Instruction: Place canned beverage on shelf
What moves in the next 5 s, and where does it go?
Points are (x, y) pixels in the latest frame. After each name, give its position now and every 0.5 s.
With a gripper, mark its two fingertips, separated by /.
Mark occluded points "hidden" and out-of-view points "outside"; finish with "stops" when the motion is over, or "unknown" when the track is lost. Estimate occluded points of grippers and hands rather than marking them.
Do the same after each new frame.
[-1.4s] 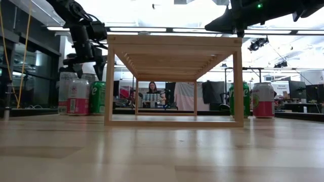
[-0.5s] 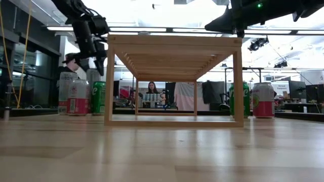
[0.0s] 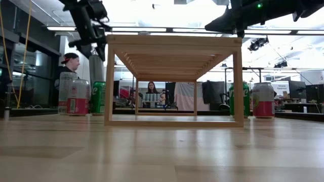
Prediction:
slim silver can: (97, 76) (96, 51) (95, 25) (91, 9) (110, 7) (135, 11) (147, 8) (152, 3) (153, 2) (155, 3) (161, 11)
robot's left gripper: (93, 61)/(102, 61) (89, 37)/(98, 35) (89, 13)/(95, 6) outside outside (134, 0)/outside outside outside outside outside outside
robot's right gripper: (205, 28)/(205, 28) (204, 24)/(204, 24) (204, 20)/(204, 20) outside outside (155, 2)/(160, 10) (157, 18)/(168, 10) (153, 12)/(166, 2) (152, 8)/(162, 0) (157, 10)/(165, 1) (173, 21)/(179, 14)

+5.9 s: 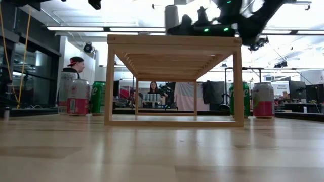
slim silver can: (172, 26) (160, 26) (154, 23) (150, 26) (146, 31) (142, 37) stops
robot's left gripper: outside outside outside (118, 2)/outside (118, 3)/outside (118, 4)/outside stops
robot's right gripper: (168, 31)/(173, 36) (159, 40)/(165, 44) (151, 30)/(157, 36) (146, 31)/(152, 38) (137, 37)/(144, 43) (138, 46)/(146, 51) (137, 46)/(146, 52) (137, 46)/(146, 52) (137, 47)/(146, 53) (137, 49)/(147, 55) (143, 48)/(155, 54)

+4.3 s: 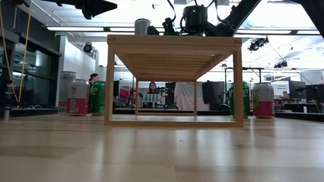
robot's left gripper: (118, 6)/outside (118, 6)/outside (118, 6)/outside (118, 6)/outside (118, 11)/(117, 1) (107, 28)/(114, 22) (84, 49)/(95, 52) (69, 62)/(83, 67) (62, 73)/(78, 77) (69, 72)/(85, 75) (62, 64)/(79, 67)
robot's right gripper: (137, 47)/(146, 53) (138, 49)/(150, 56) (156, 44)/(166, 48) (187, 33)/(191, 37) (206, 28)/(212, 33) (205, 11)/(210, 21) (201, 13)/(207, 22) (201, 9)/(207, 21) stops

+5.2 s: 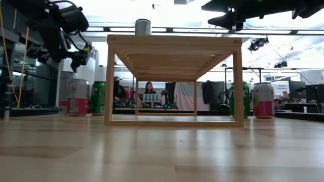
tall white can with pink label: (67, 93) (68, 93) (68, 93) (68, 93) (68, 93) (68, 93) (70, 89) (77, 71) (84, 52) (90, 33) (94, 15)
robot's left gripper: (58, 69)/(75, 72) (63, 69)/(80, 70) (64, 69)/(81, 71) (64, 68)/(81, 71) (64, 70)/(84, 73) (59, 75)/(80, 78) (60, 78)/(79, 80) (64, 78)/(77, 80) (79, 45)/(90, 46) (88, 16)/(90, 7) (96, 5)/outside

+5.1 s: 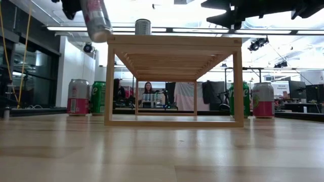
tall white can with pink label: (95, 13) (87, 3) (81, 0) (91, 0) (108, 0) (116, 0) (128, 1) (155, 3) (194, 6) (195, 20) (168, 36)
robot's left gripper: (98, 5)/outside outside outside outside outside outside outside outside outside stops
robot's right gripper: (201, 5)/(205, 18) outside outside/(125, 0) outside/(105, 3) outside outside outside outside/(146, 9) (196, 17)/(197, 24) (189, 17)/(193, 24) (162, 37)/(168, 42)

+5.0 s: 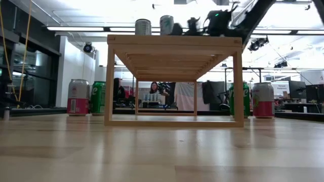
tall white can with pink label: (167, 37) (162, 45) (159, 48) (162, 49) (164, 49) (164, 49) (164, 49) (164, 49) (163, 49) stops
robot's right gripper: (161, 38)/(167, 43) (156, 48)/(162, 53) (155, 52)/(161, 57) (154, 53)/(163, 59) (155, 51)/(164, 56) (160, 52)/(168, 56) (172, 52)/(179, 55) (173, 62)/(174, 62) (172, 60)/(172, 60) (170, 57)/(170, 57) (169, 56)/(169, 56)

